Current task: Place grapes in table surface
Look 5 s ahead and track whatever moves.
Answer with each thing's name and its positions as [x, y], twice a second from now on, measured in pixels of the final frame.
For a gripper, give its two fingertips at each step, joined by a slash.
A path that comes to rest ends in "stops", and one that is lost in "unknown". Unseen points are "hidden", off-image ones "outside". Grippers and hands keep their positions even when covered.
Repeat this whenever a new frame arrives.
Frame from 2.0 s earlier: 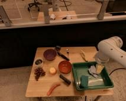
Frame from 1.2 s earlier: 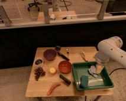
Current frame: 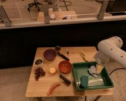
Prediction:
robot's right gripper: [97, 73]/[93, 59] [93, 72]/[87, 57] [84, 73]/[77, 58] [84, 73]/[76, 59] [77, 71]/[64, 61] [64, 71]/[49, 65] [64, 71]/[49, 66] [61, 69]/[45, 65] [52, 68]/[36, 67] [43, 70]/[27, 73] [42, 71]/[26, 74]

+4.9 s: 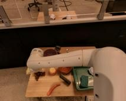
robot's right gripper: [42, 71]/[27, 74] [43, 71]/[28, 75] [44, 70]/[29, 74] [43, 69]/[30, 74] [43, 69]/[30, 75] [43, 70]/[32, 76] [40, 73]/[36, 76] [38, 74]/[37, 75] [38, 73]/[37, 74] [37, 70]/[36, 70] [36, 72]/[35, 72]

